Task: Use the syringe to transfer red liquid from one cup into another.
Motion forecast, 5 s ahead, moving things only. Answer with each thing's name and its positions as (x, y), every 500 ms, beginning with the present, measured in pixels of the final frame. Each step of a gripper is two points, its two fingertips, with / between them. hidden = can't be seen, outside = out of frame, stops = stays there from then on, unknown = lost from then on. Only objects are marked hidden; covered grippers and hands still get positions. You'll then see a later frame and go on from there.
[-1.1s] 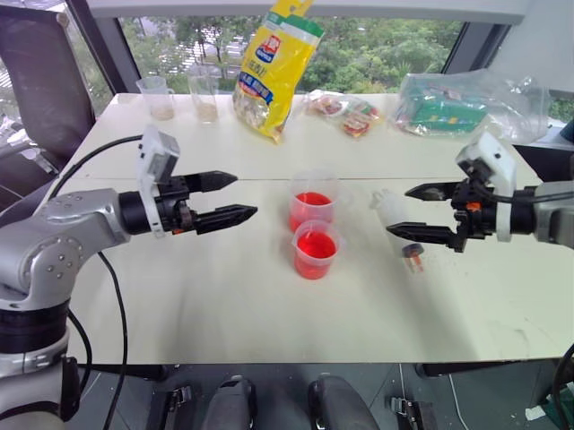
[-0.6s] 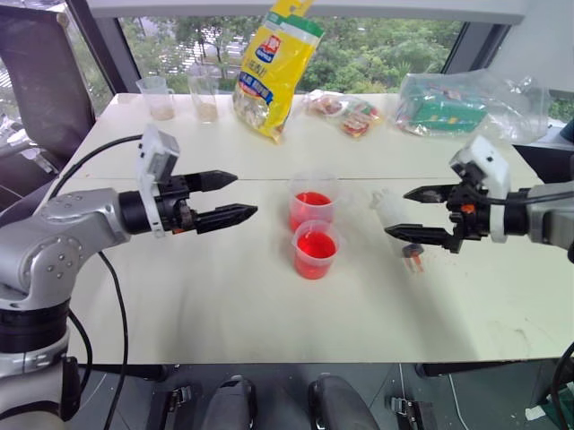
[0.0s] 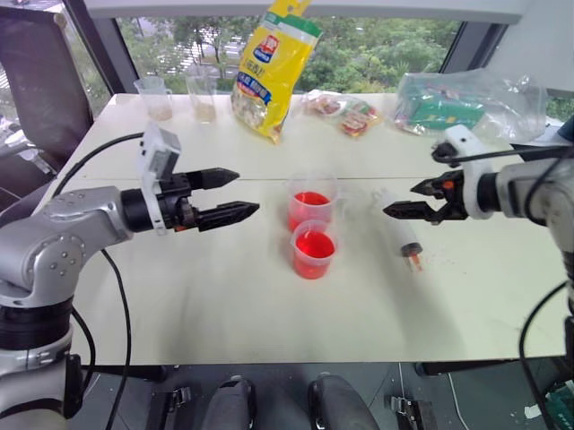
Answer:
clear plastic syringe: (400, 229) (400, 229) (399, 218) (387, 171) (339, 157) (314, 162) (311, 170) (309, 170) (306, 168) (304, 166) (303, 163)
left gripper: (240, 175)/(260, 206) (245, 177)/(266, 207) (244, 175)/(266, 206) (242, 162)/(263, 192) (248, 145)/(268, 177) (267, 135)/(287, 165) (301, 133)/(322, 160) (312, 131)/(327, 152) (309, 131)/(319, 142) (305, 127)/(313, 132) (303, 120)/(311, 126)
right gripper: (383, 211)/(410, 190) (382, 223)/(408, 207) (377, 213)/(394, 202) (367, 168)/(386, 159) (322, 151)/(345, 144) (298, 159)/(322, 151) (296, 170)/(319, 159) (293, 172)/(317, 161) (290, 171)/(314, 159) (288, 170)/(311, 157) (287, 169)/(310, 157)

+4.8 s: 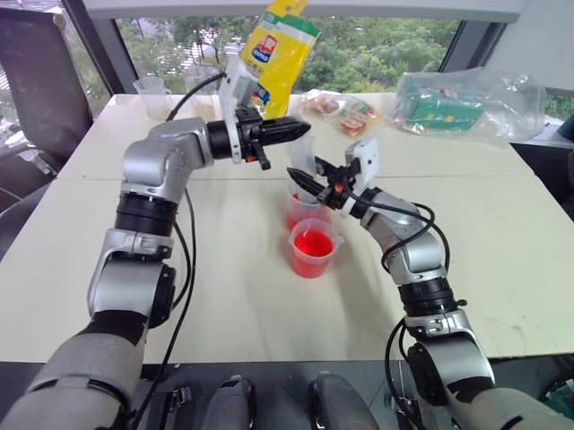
clear plastic syringe: (303, 163) (303, 163) (302, 163) (308, 141) (318, 146) (315, 169) (315, 175) (313, 176) (309, 181) (314, 174) (340, 133)
left gripper: (303, 121)/(311, 126) (302, 119)/(310, 125) (297, 116)/(308, 129) (252, 130)/(272, 159) (251, 113)/(271, 141) (271, 90)/(292, 116) (302, 94)/(317, 115) (309, 106)/(319, 116) (306, 117)/(316, 124) (296, 112)/(311, 134) (259, 127)/(277, 154)
right gripper: (287, 168)/(310, 156) (286, 170)/(309, 158) (286, 170)/(309, 158) (291, 145)/(316, 133) (298, 154)/(327, 140) (295, 176)/(323, 162) (295, 181)/(322, 168) (293, 181)/(320, 167) (289, 180)/(316, 165) (292, 171)/(320, 156) (320, 126)/(348, 116)

